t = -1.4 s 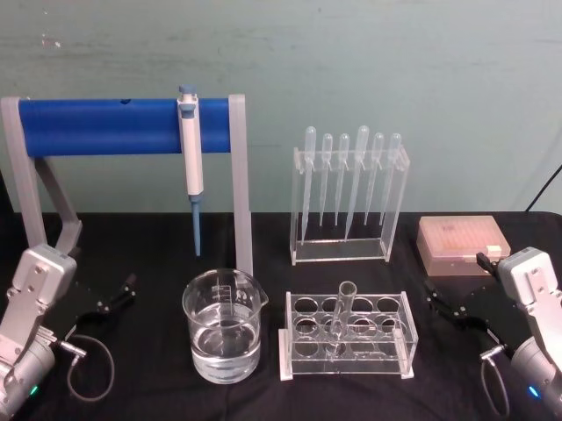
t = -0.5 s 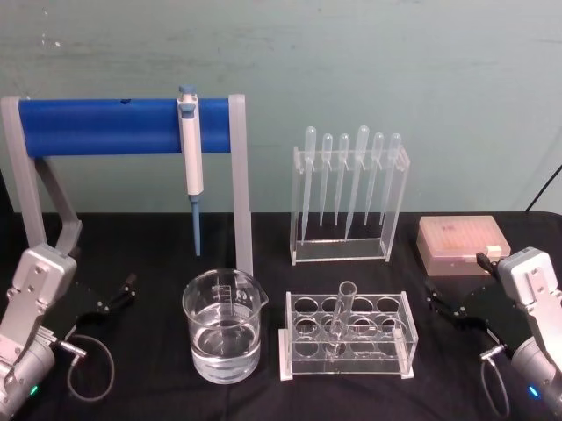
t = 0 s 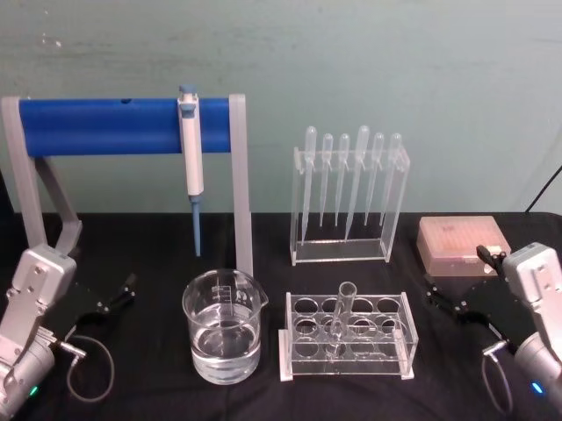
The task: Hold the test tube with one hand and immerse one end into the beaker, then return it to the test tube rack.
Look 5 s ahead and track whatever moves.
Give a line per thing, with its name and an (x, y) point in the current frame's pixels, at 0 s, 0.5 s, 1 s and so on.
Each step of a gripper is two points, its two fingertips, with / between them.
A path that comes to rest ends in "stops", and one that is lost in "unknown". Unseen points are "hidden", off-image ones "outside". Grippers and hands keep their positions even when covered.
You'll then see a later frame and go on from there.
glass test tube: (341, 318) (341, 318) (341, 318) (341, 318) (341, 318) (341, 318) (342, 317) (346, 315) (349, 306) (349, 283) (343, 251)
robot's right gripper: (430, 281)/(478, 253) (433, 279)/(482, 245) (392, 353)/(425, 299) (346, 350)/(376, 294) (322, 327)/(351, 277) (316, 326)/(345, 276) (321, 316)/(339, 283) (329, 305)/(336, 293) (332, 295)/(339, 283) (332, 270)/(339, 259) (323, 234)/(331, 223)

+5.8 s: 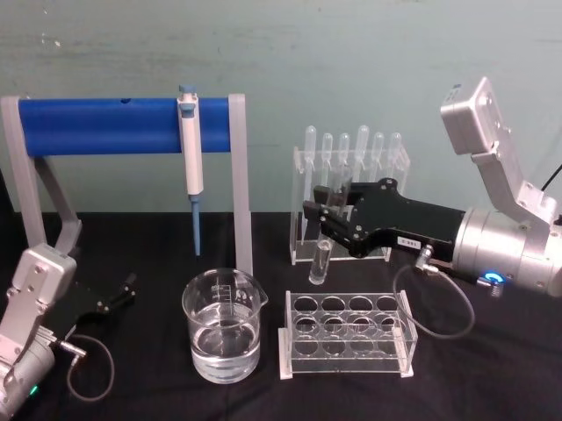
glass test tube: (329, 225) (307, 215) (283, 219) (256, 241) (234, 263) (232, 278) (231, 292) (231, 297) stops
robot's right gripper: (309, 210)/(317, 198) (289, 199)/(296, 187) (248, 197)/(255, 185) (212, 228)/(219, 215) (213, 252)/(219, 239) (212, 272)/(218, 259) (210, 283)/(216, 270) (210, 288)/(216, 276) stops

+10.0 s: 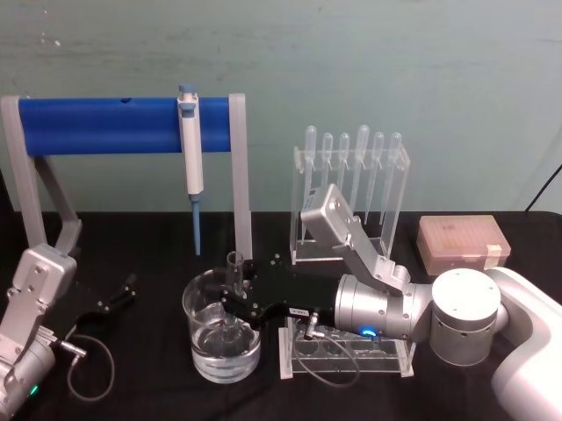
glass test tube: (232, 299) (232, 299) (232, 299) (232, 299) (232, 299) (232, 299) (232, 299) (232, 299) (232, 299) (232, 292) (234, 270)
robot's right gripper: (211, 290)/(217, 278) (211, 290)/(217, 278) (211, 290)/(217, 278) (211, 290)/(217, 278) (211, 290)/(217, 278) (211, 290)/(217, 278) (211, 290)/(217, 278) (211, 290)/(217, 278) (211, 290)/(217, 278) (211, 286)/(217, 273) (212, 257)/(217, 244)

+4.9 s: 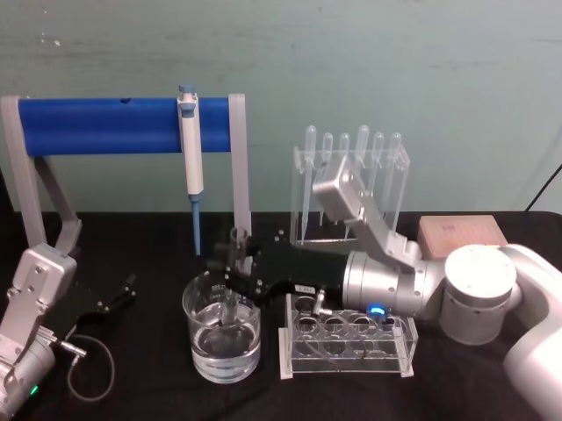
glass test tube: (234, 277) (238, 241) (295, 239) (345, 256) (363, 270) (358, 275) (351, 279) (349, 289) (348, 299) (346, 305) (345, 311)
robot's right gripper: (212, 265)/(218, 252) (217, 227)/(223, 214) (263, 214)/(269, 200) (340, 245)/(347, 233) (343, 260)/(350, 248) (339, 262)/(346, 250) (332, 266)/(339, 254) (331, 274)/(338, 263) (330, 287)/(336, 276) (327, 293)/(334, 282) (326, 295)/(334, 281)

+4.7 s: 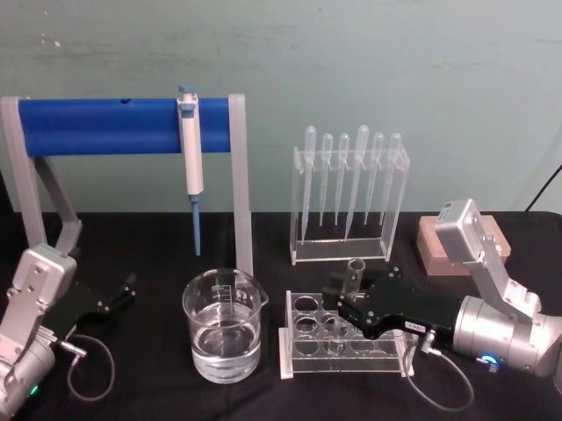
robot's right gripper: (327, 294)/(334, 283) (322, 299)/(336, 277) (317, 310)/(343, 267) (310, 299)/(339, 250) (321, 268)/(356, 218) (406, 229)/(460, 201) (420, 261)/(474, 243) (414, 262)/(467, 244) stops

